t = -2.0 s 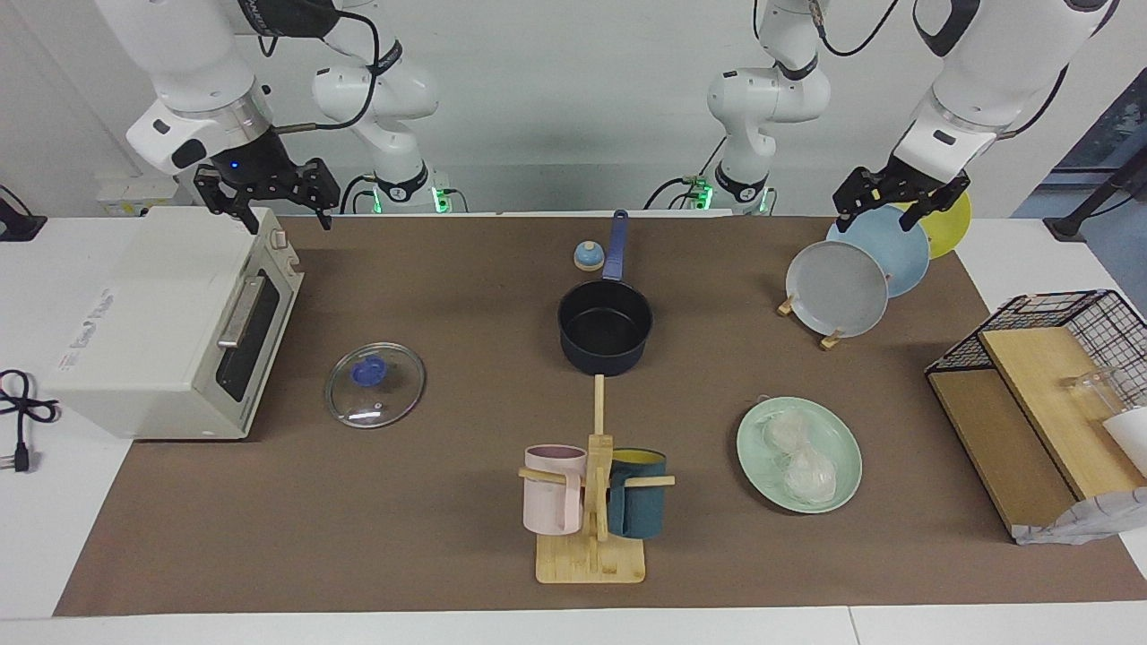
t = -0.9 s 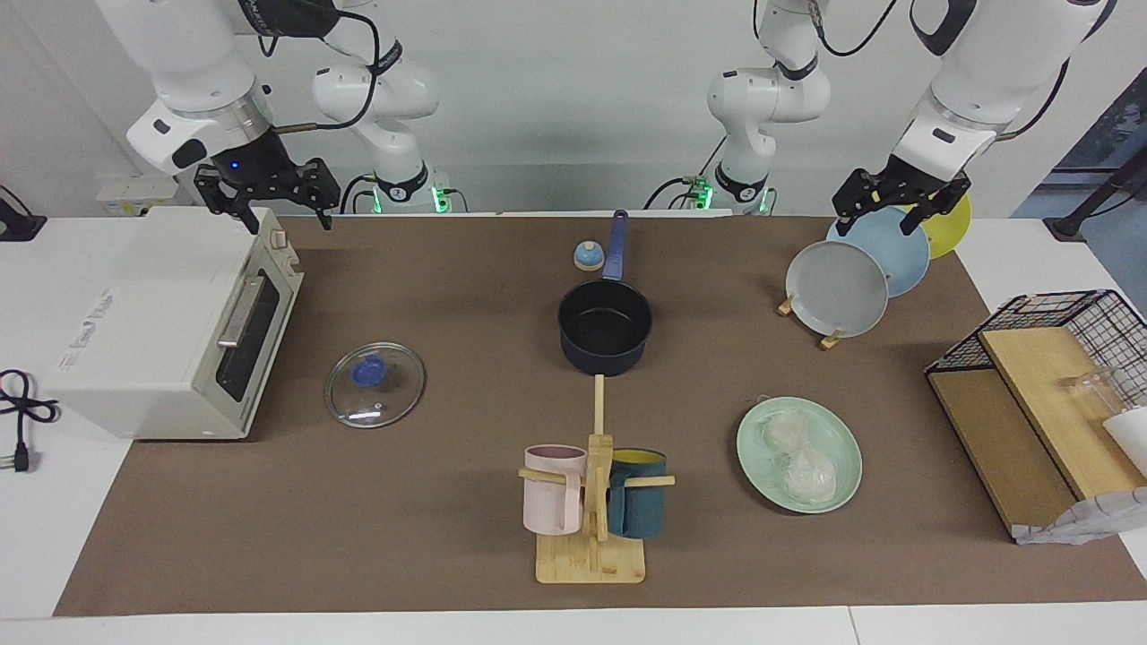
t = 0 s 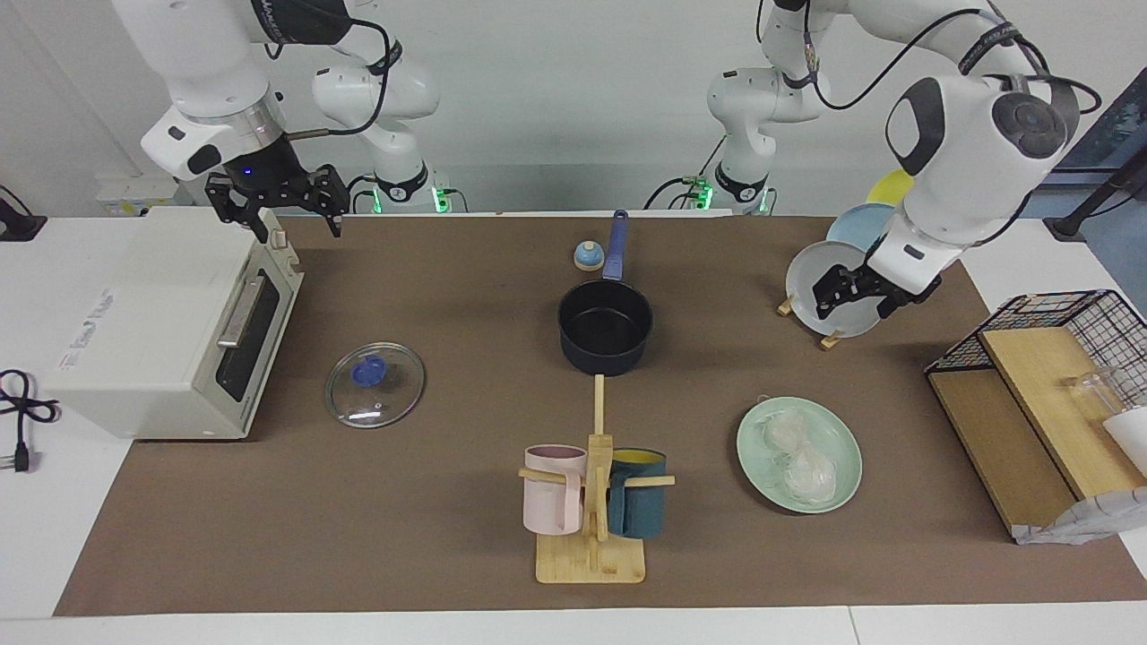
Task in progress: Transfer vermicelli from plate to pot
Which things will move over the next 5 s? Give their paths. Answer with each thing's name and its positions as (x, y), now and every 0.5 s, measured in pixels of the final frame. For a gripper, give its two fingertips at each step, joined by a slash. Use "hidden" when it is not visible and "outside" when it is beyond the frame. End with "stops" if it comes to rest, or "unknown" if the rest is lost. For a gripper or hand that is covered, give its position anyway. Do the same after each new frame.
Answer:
white vermicelli bundle: (801, 457) (801, 457) (801, 457) (801, 457) (801, 457) (804, 461) (802, 406) (740, 310) (639, 286) (604, 303) (602, 326)
glass lid with blue knob: (375, 383) (375, 383) (375, 383) (375, 383) (375, 383) (375, 383) (375, 383) (373, 383) (371, 383) (372, 379) (416, 363)
robot's left gripper: (825, 315)/(882, 313) (798, 386)/(851, 385) (782, 426)/(834, 427) (776, 437)/(827, 440) (778, 443)/(814, 445) (795, 447)/(808, 447) (791, 391)/(802, 392) (738, 281)/(750, 282) (617, 260)/(628, 260) (591, 287)/(602, 287) (590, 321)/(600, 321)
robot's right gripper: (267, 239)/(335, 234) (281, 270)/(346, 264) (305, 349)/(365, 342) (346, 373)/(399, 365) (350, 376)/(402, 369) (344, 382)/(395, 372) (340, 383)/(389, 373) (345, 383)/(387, 374) (350, 382)/(385, 375) (351, 375)/(387, 367) (405, 354)/(443, 347)

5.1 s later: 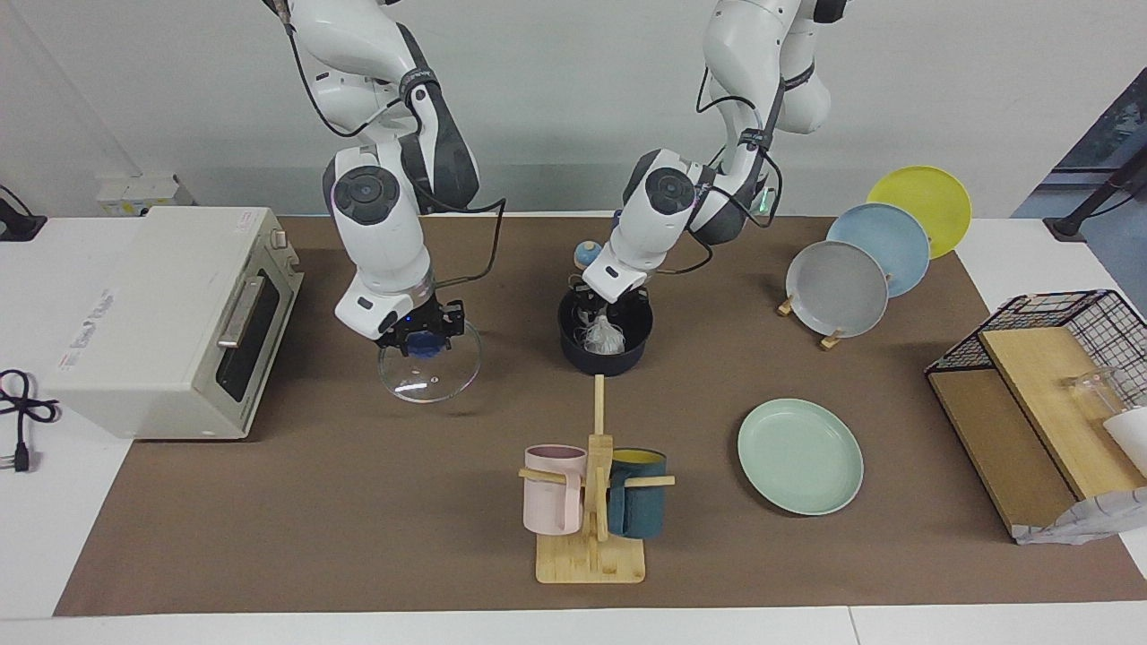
glass lid with blue knob: (428, 358) (437, 355) (536, 320) (594, 304) (599, 309) stops
robot's left gripper: (590, 323)/(601, 323) (606, 293)/(654, 297) (745, 255)/(795, 264) (814, 255)/(869, 259) (837, 250)/(896, 249) (843, 244)/(903, 243) (854, 230)/(917, 228) (840, 241)/(900, 239) stops
robot's right gripper: (408, 353)/(445, 346) (420, 346)/(458, 339) (532, 302)/(570, 301) (584, 288)/(621, 288) (584, 296)/(619, 296) (584, 295)/(618, 295) (586, 302)/(620, 301) stops

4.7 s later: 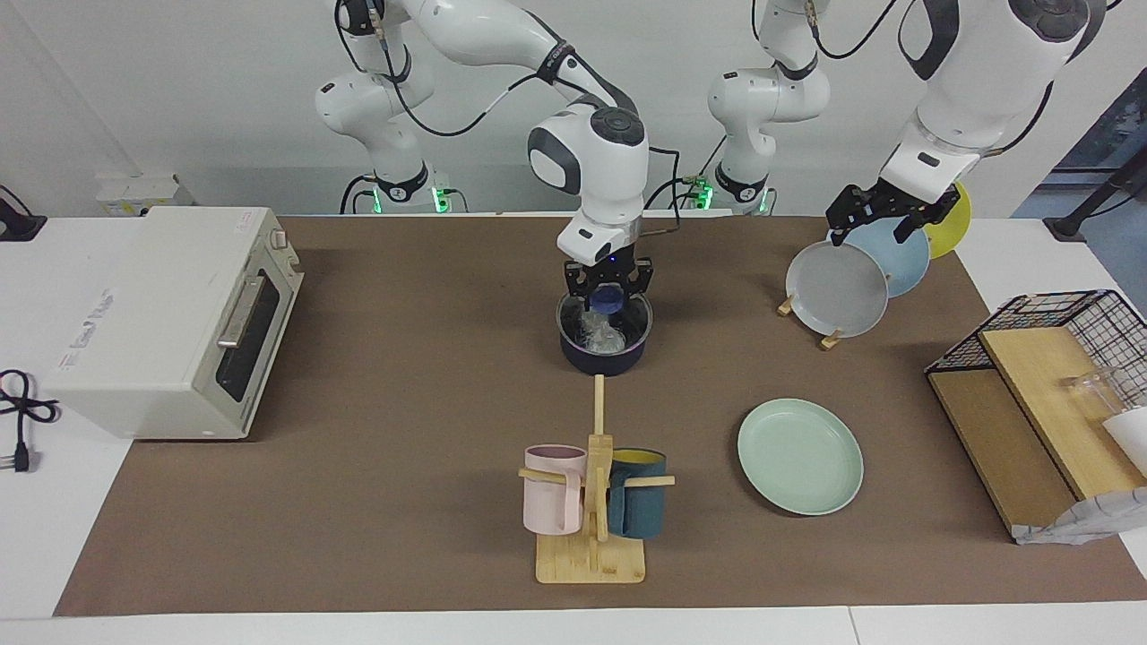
robot's right gripper: (588, 309)/(623, 307) (567, 319)/(618, 319) (479, 313)/(539, 314) (342, 247)/(410, 245) (271, 238)/(340, 234) stops

